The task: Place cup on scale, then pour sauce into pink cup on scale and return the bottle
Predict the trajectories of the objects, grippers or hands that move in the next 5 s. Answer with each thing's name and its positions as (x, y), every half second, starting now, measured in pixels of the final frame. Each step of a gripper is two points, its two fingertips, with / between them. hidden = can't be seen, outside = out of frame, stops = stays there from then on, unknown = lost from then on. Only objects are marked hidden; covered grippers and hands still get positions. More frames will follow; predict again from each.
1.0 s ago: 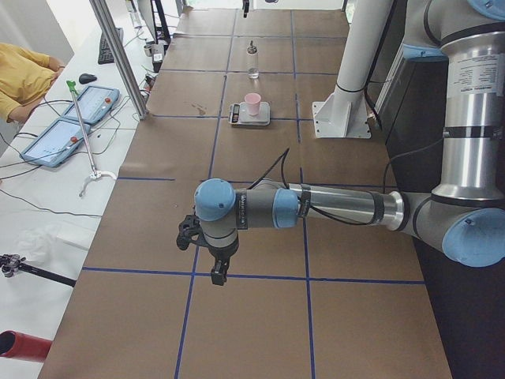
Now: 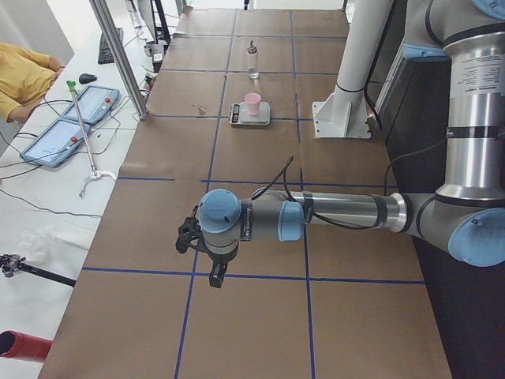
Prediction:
robot's right gripper: (247, 14)/(247, 9) (249, 13)/(248, 7) (253, 10)/(251, 3) (257, 12)/(255, 5) (260, 14)/(258, 8) (263, 15)/(261, 9) (263, 14)/(261, 8) (259, 14)/(257, 7) stops

